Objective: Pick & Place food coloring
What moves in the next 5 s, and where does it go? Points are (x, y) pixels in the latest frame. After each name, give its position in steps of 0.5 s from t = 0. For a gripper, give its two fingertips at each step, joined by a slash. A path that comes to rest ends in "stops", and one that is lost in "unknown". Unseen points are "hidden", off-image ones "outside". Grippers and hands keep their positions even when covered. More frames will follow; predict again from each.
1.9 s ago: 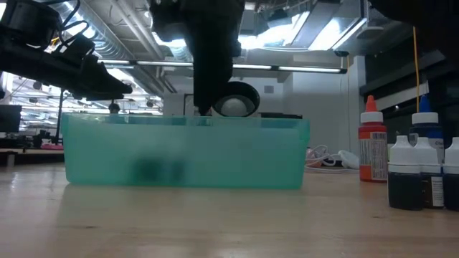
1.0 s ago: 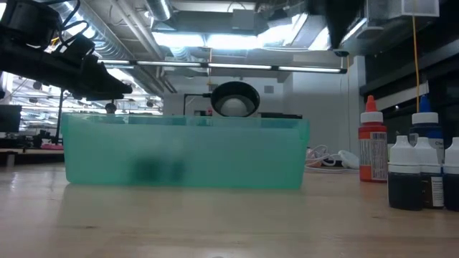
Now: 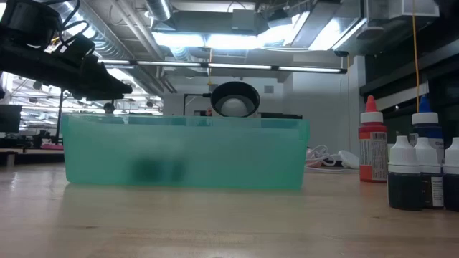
small dark food coloring bottle: hidden hidden hidden hidden hidden (385, 22) (284, 62) (239, 97) (208, 131) (197, 153) (195, 158)
robot's right gripper: outside outside outside outside outside (351, 31)/(347, 38) (264, 73)/(265, 76) (211, 109)/(213, 111) (185, 136)/(188, 137) (182, 158)/(185, 157) (182, 159)/(188, 158)

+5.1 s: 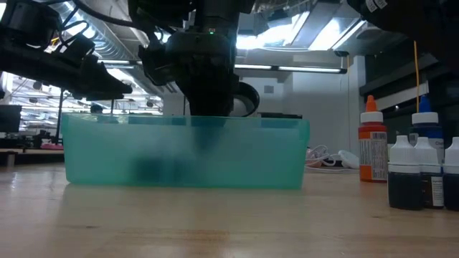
robot's right gripper: (182, 159)/(188, 158) (181, 140)/(190, 141) (178, 118)/(192, 125) (235, 91)/(246, 106) (346, 83)/(351, 115) outside outside outside outside outside outside

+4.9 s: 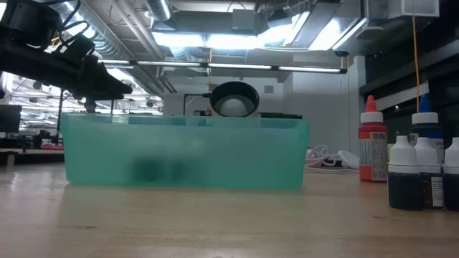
small dark food coloring bottle: hidden hidden (317, 28) (242, 63) (221, 112) (221, 145) (214, 154) (212, 159) stops
robot's right gripper: outside (452, 16)/(437, 28) (301, 41)/(301, 47) (219, 68)/(222, 72) (204, 119)/(207, 121) (206, 155)/(209, 155) (196, 157)/(200, 157) (196, 163)/(200, 162) (198, 163)/(202, 162) (196, 163)/(204, 162) (189, 136)/(199, 137)

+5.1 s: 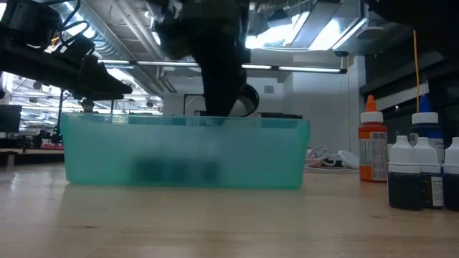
small red-labeled food coloring bottle: hidden hidden hidden hidden hidden hidden hidden hidden hidden (284, 55) (228, 119)
robot's right gripper: (194, 128)/(204, 129) (221, 88)/(231, 95) (387, 116)/(378, 119) outside outside outside outside outside (427, 28)/(413, 40) (263, 70)/(265, 74) (207, 126)/(211, 127)

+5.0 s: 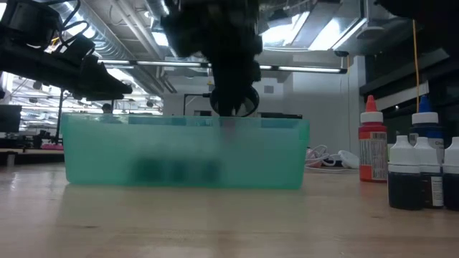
small red-labeled food coloring bottle: (228, 119) (237, 153) (227, 160) stops
robot's right gripper: (207, 126)/(211, 127) (215, 161)/(219, 160) (206, 165)/(210, 164) (204, 165)/(211, 164) (207, 162)/(217, 161) (208, 118)/(217, 120) (225, 43)/(238, 65) (366, 67)/(366, 89) (456, 178)/(444, 166) (452, 234)/(442, 212) outside/(450, 220)

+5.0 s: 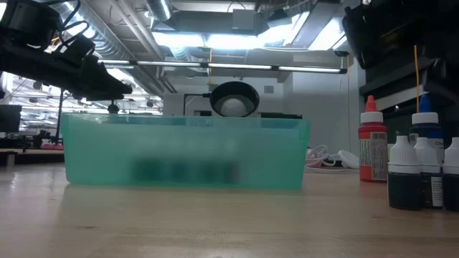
small white-labeled food coloring bottle: hidden hidden hidden (306, 42) (261, 112) (246, 153) (242, 162) stops
robot's right gripper: outside/(450, 220) (444, 197)/(440, 194) (417, 34)/(406, 43) (284, 55)/(284, 60) (236, 124)/(238, 125) (223, 165)/(227, 164) (219, 170)/(225, 168) (223, 170)/(229, 168) (219, 165)/(226, 164) (219, 142)/(231, 143) (230, 63)/(238, 79)

